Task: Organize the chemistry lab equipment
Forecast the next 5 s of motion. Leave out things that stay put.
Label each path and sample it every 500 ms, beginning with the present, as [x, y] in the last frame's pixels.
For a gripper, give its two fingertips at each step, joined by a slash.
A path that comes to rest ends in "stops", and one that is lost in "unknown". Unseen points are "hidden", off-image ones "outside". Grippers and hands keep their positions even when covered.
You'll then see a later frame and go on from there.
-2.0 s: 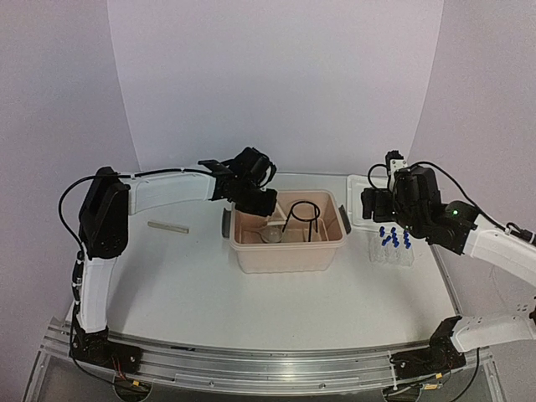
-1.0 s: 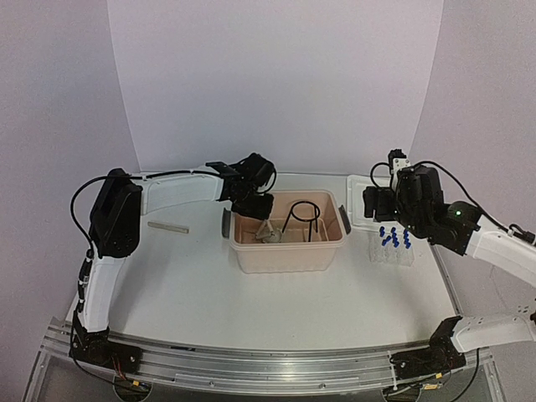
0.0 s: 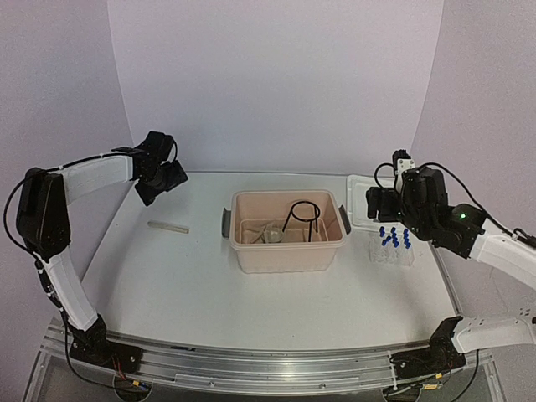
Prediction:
translucent tube: [168, 227] [169, 226] [169, 227] [167, 228] [194, 194] [251, 190] [277, 224] hidden hidden hidden hidden
robot's left gripper: [156, 197]/[182, 180] [157, 232]/[175, 216] [162, 229]/[170, 221] [163, 227]/[166, 226] [166, 187]/[169, 186] [287, 177]/[289, 180] [294, 233]/[294, 236] [290, 243]/[290, 246] [289, 242]/[289, 254] [297, 206]/[302, 235] [256, 141]/[286, 163]
robot's right gripper: [368, 193]/[401, 193] [369, 197]/[403, 196] [370, 198]/[403, 197] [372, 197]/[405, 196] [379, 194]/[413, 194] [375, 197]/[408, 196] [373, 198]/[406, 197] [373, 198]/[405, 197] [372, 198]/[405, 197] [369, 190]/[404, 190] [386, 169]/[413, 178]

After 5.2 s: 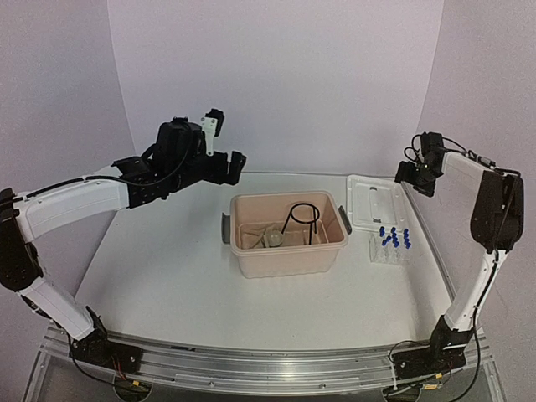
white lid with gray handle: [376, 203] [376, 203] [376, 203] [375, 203] [375, 189] [376, 166] [365, 141] [343, 130] [316, 152] [303, 178] [294, 175]
robot's left gripper: [210, 153]/[245, 161] [192, 179]/[227, 176] [194, 188]/[228, 185] [193, 189]/[227, 186] [184, 182]/[219, 178] [193, 176]/[227, 175] [219, 168]/[250, 172] [241, 121]/[269, 136] [252, 125]/[274, 144] [262, 145]/[266, 158] [256, 163]/[256, 166]
robot's right gripper: [396, 180]/[418, 190] [402, 207]/[413, 213] [402, 208]/[408, 212] [404, 213]/[404, 214] [404, 209]/[404, 209] [405, 156]/[405, 156] [386, 123]/[387, 123] [382, 99]/[383, 98] [354, 133]/[355, 132] [350, 146]/[350, 145] [346, 158]/[350, 139]

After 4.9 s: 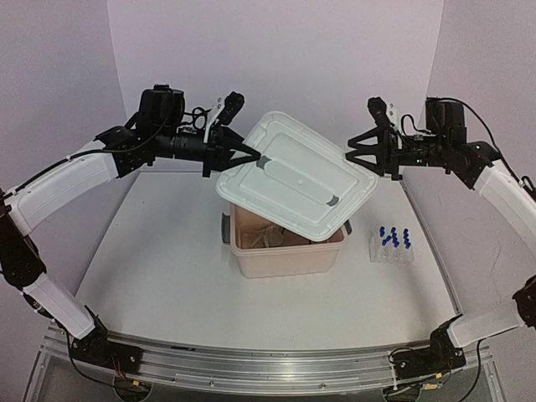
white lid with gray handle: [297, 176] [282, 169] [257, 170] [266, 182] [275, 189] [281, 178] [287, 167] [290, 156] [284, 170] [279, 192] [280, 202]
robot's left gripper: [259, 153]/[260, 156] [250, 158]/[250, 162] [235, 167]/[235, 171] [226, 186]/[227, 190] [227, 194]/[228, 198] [229, 195]/[230, 199] [228, 178]/[234, 220] [221, 176]/[233, 219] [191, 201]/[218, 196] [194, 223]/[217, 205] [204, 225]/[225, 208]
robot's right gripper: [347, 155]/[350, 144] [341, 138]/[344, 139] [337, 128]/[346, 152] [329, 137]/[337, 162] [320, 146]/[326, 170] [323, 158]/[323, 160] [329, 135]/[329, 138] [331, 120]/[331, 122] [321, 134]/[322, 136] [317, 161]/[317, 163] [316, 173]/[316, 175]

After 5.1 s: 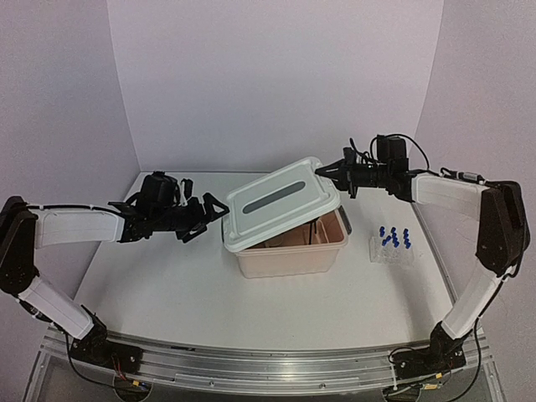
white lid with gray handle: [281, 203] [286, 204] [287, 210] [286, 220] stops
robot's left gripper: [206, 227]/[228, 210] [213, 233]/[235, 218] [217, 231]/[238, 218] [218, 233]/[239, 219] [220, 231]/[241, 219] [222, 230]/[244, 218] [224, 228]/[245, 216] [225, 225]/[246, 215] [227, 223]/[246, 214] [228, 223]/[247, 215] [230, 223]/[251, 216]
robot's right gripper: [318, 173]/[318, 176] [325, 176]/[326, 178] [327, 176]/[329, 184] [336, 184]/[343, 197] [344, 175]/[362, 194] [331, 202]/[353, 216] [332, 210]/[353, 222] [334, 213]/[346, 221] [332, 213]/[345, 221] [333, 215]/[348, 220] [329, 216]/[329, 217]

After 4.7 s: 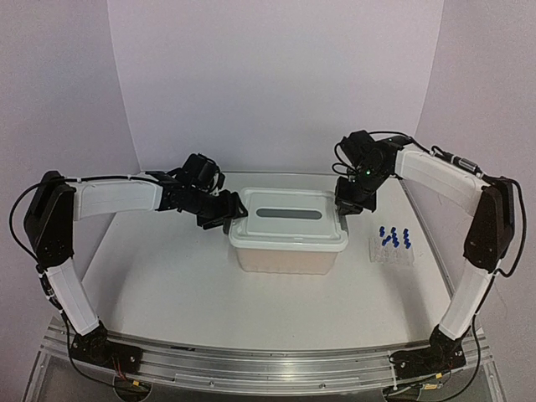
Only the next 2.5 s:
robot's left gripper: [227, 222]/[247, 215] [231, 223]/[250, 216] [231, 219]/[248, 215] [235, 218]/[252, 215] [245, 214]/[245, 214] [245, 191]/[268, 190]
robot's right gripper: [339, 213]/[341, 214] [326, 214]/[328, 214] [330, 204]/[343, 206] [335, 210]/[347, 212] [337, 211]/[344, 213] [332, 199]/[346, 202]

